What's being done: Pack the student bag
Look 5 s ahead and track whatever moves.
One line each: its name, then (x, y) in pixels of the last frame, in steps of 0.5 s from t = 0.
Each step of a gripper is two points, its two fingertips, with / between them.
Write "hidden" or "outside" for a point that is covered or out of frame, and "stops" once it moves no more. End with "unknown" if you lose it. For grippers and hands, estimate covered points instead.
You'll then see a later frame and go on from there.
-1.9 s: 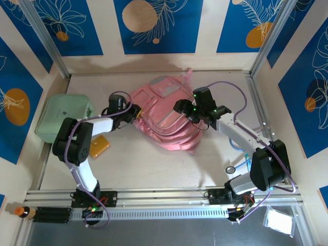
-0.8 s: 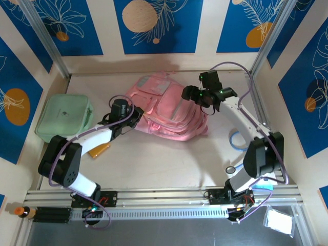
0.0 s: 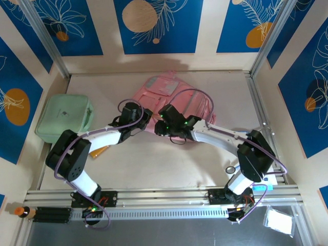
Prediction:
pink backpack: (172, 109) (172, 109) (172, 109) (172, 109) (172, 109) (172, 108) (171, 108) (172, 108) (172, 109) (167, 106) (162, 103)
robot's left gripper: (152, 113)/(152, 113) (152, 113)/(152, 113) (152, 113)/(152, 113) (152, 113)/(152, 113) (152, 113)/(152, 113) (152, 113)/(152, 113) (151, 112)/(151, 112) (152, 111)/(152, 111) (149, 111)/(149, 111) (143, 110)/(145, 106) (136, 112)/(140, 106)
robot's right gripper: (158, 129)/(163, 129) (156, 120)/(161, 121) (158, 120)/(161, 120) (161, 121)/(161, 121) (168, 125)/(170, 125) (159, 125)/(165, 126) (160, 123)/(164, 123) (163, 121)/(163, 121) (178, 131)/(178, 131) (180, 128)/(180, 128) (159, 125)/(159, 125)

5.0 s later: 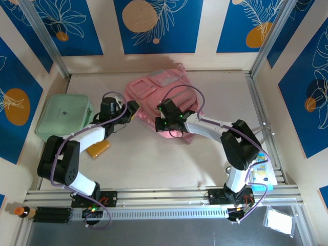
pink backpack: (162, 103) (162, 103) (162, 103) (162, 103) (161, 102) (161, 102) (157, 103) (153, 102) stops
robot's left gripper: (136, 112)/(140, 106) (143, 118)/(146, 113) (148, 114)/(149, 111) (148, 112)/(149, 111) (148, 111)/(148, 111) (147, 111)/(147, 111) (133, 114)/(137, 109) (123, 120)/(127, 113) (133, 117)/(136, 111) (136, 114)/(137, 111) (137, 112)/(137, 112)
robot's right gripper: (158, 125)/(158, 125) (153, 124)/(153, 124) (153, 124)/(154, 124) (170, 123)/(170, 123) (171, 121)/(173, 121) (181, 117)/(181, 117) (173, 115)/(173, 115) (147, 120)/(147, 120) (144, 120)/(144, 120) (144, 121)/(144, 121) (158, 121)/(158, 121)

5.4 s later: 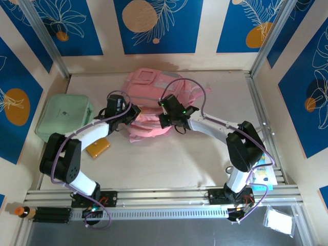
pink backpack: (154, 102) (156, 103) (155, 103) (154, 105) (154, 105) (155, 105) (156, 105) (156, 105) (156, 104) (157, 104) (161, 105)
robot's right gripper: (165, 118)/(166, 118) (174, 113)/(175, 113) (182, 102)/(185, 101) (180, 98)/(189, 100) (159, 103)/(168, 104) (158, 102)/(168, 103) (159, 115)/(167, 115) (163, 113)/(170, 112) (166, 114)/(166, 114) (163, 117)/(163, 117) (155, 120)/(157, 119)

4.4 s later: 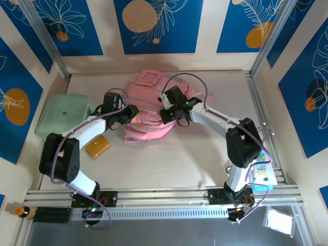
pink backpack: (156, 104) (160, 104) (161, 105) (161, 105) (161, 105) (161, 105) (164, 107) (165, 107) (168, 108) (171, 109) (173, 108)
robot's left gripper: (137, 115)/(139, 112) (140, 114)/(143, 110) (134, 118)/(142, 113) (151, 116)/(159, 116) (153, 119)/(158, 120) (156, 119)/(156, 119) (170, 119)/(170, 119) (168, 121)/(169, 121) (146, 119)/(146, 119) (146, 114)/(146, 114) (147, 109)/(147, 109)
robot's right gripper: (163, 117)/(164, 117) (156, 119)/(157, 118) (169, 112)/(177, 112) (180, 106)/(187, 110) (179, 107)/(186, 111) (178, 108)/(184, 112) (174, 109)/(178, 115) (176, 113)/(177, 114) (186, 111)/(187, 112) (192, 109)/(192, 109) (193, 108)/(193, 109)

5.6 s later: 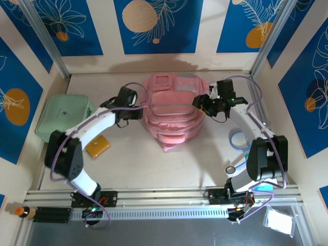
mustard yellow wallet: (98, 146) (98, 146) (104, 144) (132, 135) (132, 137) (131, 141) (125, 150) stops
robot's left gripper: (129, 112)/(139, 113) (100, 144)/(115, 138) (101, 147)/(114, 140) (131, 136)/(140, 129) (127, 124)/(137, 118) (129, 134)/(138, 129) (116, 146)/(123, 141) (110, 150)/(117, 145) (113, 154)/(119, 149) (115, 152)/(118, 149) (115, 151)/(118, 149)
robot's right gripper: (193, 105)/(200, 109) (184, 105)/(194, 109) (177, 107)/(188, 111) (164, 114)/(174, 117) (152, 123)/(162, 125) (149, 122)/(159, 125) (139, 135)/(145, 136) (130, 150)/(137, 149) (125, 144)/(131, 143) (125, 143)/(130, 142) (128, 144)/(133, 144)

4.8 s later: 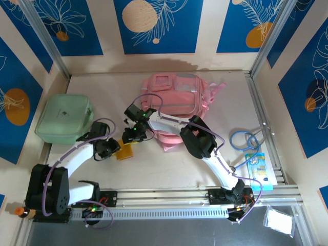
pink backpack: (173, 108) (173, 108) (173, 108) (173, 108) (173, 108) (173, 108) (173, 108) (175, 109) (178, 110) stops
mustard yellow wallet: (124, 149) (124, 149) (128, 143) (161, 113) (194, 106) (205, 104) (207, 107) (202, 112) (192, 115) (190, 110) (188, 107)
robot's left gripper: (115, 152)/(118, 149) (115, 151)/(118, 149) (113, 150)/(119, 146) (119, 122)/(132, 119) (160, 103)/(172, 114) (167, 108)/(171, 117) (169, 107)/(169, 109) (175, 103)/(175, 104) (185, 106)/(185, 107) (184, 105)/(185, 105) (182, 103)/(182, 103)
robot's right gripper: (126, 144)/(132, 143) (127, 146)/(132, 145) (130, 141)/(130, 141) (164, 108)/(164, 108) (203, 104)/(203, 104) (212, 105)/(212, 105) (214, 106)/(214, 106) (211, 114)/(211, 114) (198, 117)/(198, 117) (192, 107)/(192, 107) (192, 104)/(195, 112)

